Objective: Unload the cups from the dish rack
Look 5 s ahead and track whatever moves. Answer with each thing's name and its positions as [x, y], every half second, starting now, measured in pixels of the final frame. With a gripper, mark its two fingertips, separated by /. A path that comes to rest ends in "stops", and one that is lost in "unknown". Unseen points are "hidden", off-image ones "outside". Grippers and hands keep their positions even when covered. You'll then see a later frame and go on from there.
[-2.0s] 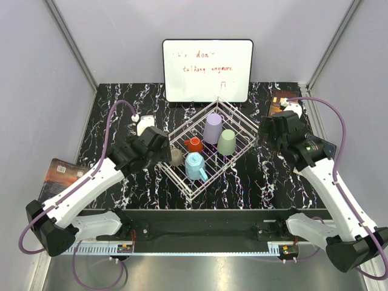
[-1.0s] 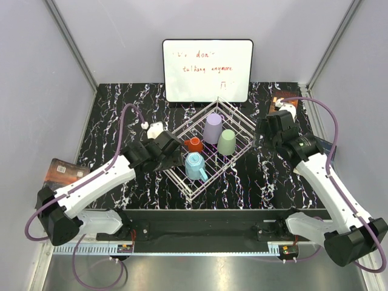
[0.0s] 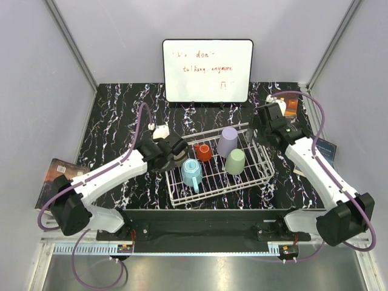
white wire dish rack: [217, 164] [209, 163] [205, 162] [205, 162] [204, 161] [204, 165] [207, 171] [209, 173] stops
tall lavender cup: [227, 142] [222, 144] [219, 144] [219, 143] [219, 142] [222, 148] [226, 153] stops
light green cup: [235, 162] [227, 165] [223, 164] [224, 164] [223, 164] [225, 169] [228, 175] [229, 178] stops
light blue mug: [192, 173] [182, 172] [178, 170] [178, 169] [178, 167] [178, 170] [181, 174] [183, 177] [188, 176] stops
small orange cup: [203, 152] [197, 152] [194, 151] [195, 150] [195, 149] [198, 153] [201, 158] stops
small taupe cup: [180, 158] [173, 155] [170, 153] [170, 153] [170, 152] [172, 153] [175, 156] [176, 158] stops
robot's left gripper: [166, 165]/[166, 165] [155, 161]/[155, 161] [153, 159]/[153, 159] [153, 158]/[153, 158] [153, 156]/[153, 156] [155, 157]/[155, 157] [158, 161]/[158, 161] [158, 165]/[161, 165] [150, 164]/[172, 164] [143, 152]/[166, 149] [144, 153]/[168, 151]
robot's right gripper: [251, 138]/[274, 141] [256, 144]/[264, 145] [255, 143]/[268, 146] [246, 147]/[258, 150] [251, 153]/[251, 153] [253, 160]/[253, 160] [257, 167]/[257, 167] [254, 168]/[261, 171] [251, 161]/[268, 169] [252, 146]/[269, 151] [239, 159]/[258, 160]

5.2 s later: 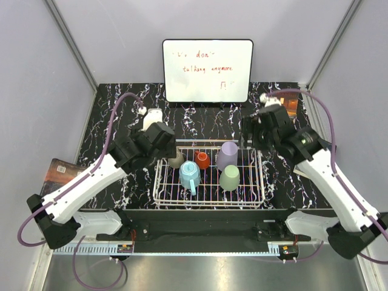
tall lavender cup: [227, 156] [227, 156] [227, 156] [227, 156] [226, 156] [225, 151] [215, 137] [201, 121] [195, 124] [188, 126] [177, 122]
robot's left gripper: [147, 148]/[171, 148] [156, 121]/[181, 124] [151, 145]/[175, 148] [152, 149]/[175, 151] [151, 151]/[174, 153] [151, 151]/[174, 153] [150, 142]/[172, 139] [166, 130]/[182, 128] [175, 124]/[188, 123] [190, 124]/[191, 124] [179, 118]/[181, 118]
robot's right gripper: [240, 141]/[262, 141] [238, 106]/[264, 105] [215, 148]/[238, 142] [217, 155]/[239, 151] [220, 152]/[238, 150] [222, 151]/[238, 150] [232, 114]/[247, 118] [210, 114]/[215, 119] [204, 117]/[206, 122] [197, 121]/[199, 126] [202, 122]/[211, 126]

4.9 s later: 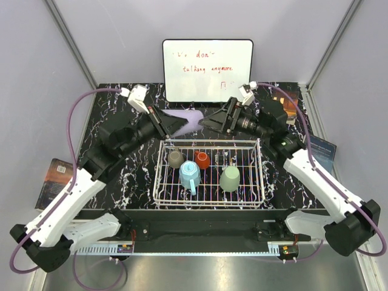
tall lavender cup: [181, 122] [146, 119] [135, 133] [140, 143] stops
light green cup: [230, 179] [230, 179] [230, 179] [230, 179] [230, 179] [230, 179] [230, 179] [230, 179] [227, 178] [225, 160] [215, 136]
robot's left gripper: [185, 119]/[186, 119] [151, 108]/[153, 107] [141, 132]/[143, 131] [148, 143]/[149, 142] [145, 145]/[153, 143] [131, 131]/[151, 123] [126, 133]/[147, 125] [128, 141]/[149, 134] [127, 143]/[148, 136] [129, 143]/[149, 136] [158, 135]/[174, 128]
robot's right gripper: [200, 121]/[207, 126] [218, 121]/[235, 126] [228, 131]/[248, 135] [228, 133]/[248, 138] [228, 135]/[248, 139] [225, 142]/[246, 145] [220, 167]/[241, 167] [221, 174]/[242, 174] [222, 175]/[237, 174] [222, 153]/[237, 153] [220, 129]/[230, 134]

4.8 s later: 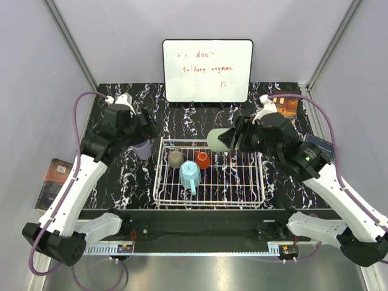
light green cup: [221, 139] [208, 132] [199, 126] [195, 125] [189, 124] [153, 116] [135, 125] [137, 134] [140, 140] [140, 142] hidden
robot's left gripper: [142, 136]/[161, 129] [170, 129]/[182, 124] [183, 126]/[190, 124] [194, 127]/[197, 127] [195, 126]/[195, 126] [163, 114]/[164, 114] [142, 130]/[143, 130] [144, 136]/[145, 136] [143, 139]/[156, 137] [133, 122]/[152, 116] [143, 133]/[164, 129]
robot's right gripper: [221, 136]/[235, 138] [209, 125]/[214, 132] [202, 121]/[205, 127] [197, 118]/[198, 125] [199, 116]/[203, 124] [221, 113]/[239, 121] [228, 130]/[247, 137] [229, 135]/[249, 141] [230, 137]/[249, 143] [224, 143]/[243, 146] [198, 165]/[219, 158]

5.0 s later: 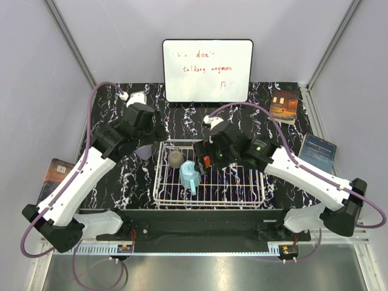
light blue mug: [190, 175] [190, 175] [190, 175] [190, 175] [191, 175] [191, 172] [196, 154] [200, 154] [205, 154] [207, 151] [208, 150]
robot's left gripper: [143, 136]/[164, 132] [154, 146]/[174, 144] [177, 163]/[198, 165] [180, 171]/[200, 174] [183, 174]/[200, 177] [182, 171]/[199, 174] [183, 150]/[200, 151] [193, 154]/[205, 154] [202, 154]/[209, 155] [204, 152]/[210, 152] [207, 153]/[212, 153]
robot's right gripper: [196, 168]/[216, 160] [200, 157]/[222, 151] [207, 147]/[231, 144] [208, 150]/[232, 147] [212, 153]/[235, 150] [213, 153]/[236, 150] [229, 145]/[252, 147] [221, 147]/[238, 149] [213, 149]/[222, 150] [208, 145]/[214, 146] [209, 145]/[214, 146]

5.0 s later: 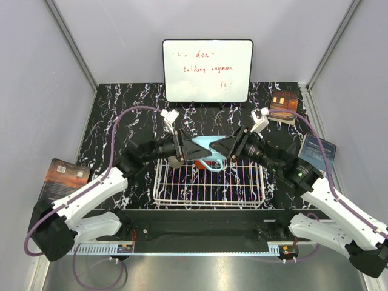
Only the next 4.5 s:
light blue mug: [209, 150] [210, 150] [210, 151] [216, 150] [225, 147] [240, 146] [281, 147] [279, 145] stops
robot's left gripper: [207, 153]/[212, 153] [211, 154]/[211, 155] [209, 156]/[209, 158] [208, 155]/[213, 157] [199, 154]/[209, 153] [197, 154]/[208, 152] [180, 152]/[195, 149] [175, 153]/[191, 151] [172, 154]/[189, 151] [172, 155]/[189, 152]
robot's right gripper: [209, 145]/[214, 145] [203, 146]/[206, 146] [202, 148]/[203, 148] [209, 147]/[212, 147] [225, 143]/[225, 143] [235, 140]/[235, 140] [284, 141]/[284, 141] [274, 139]/[274, 139] [272, 139]/[272, 139] [268, 133]/[276, 138]

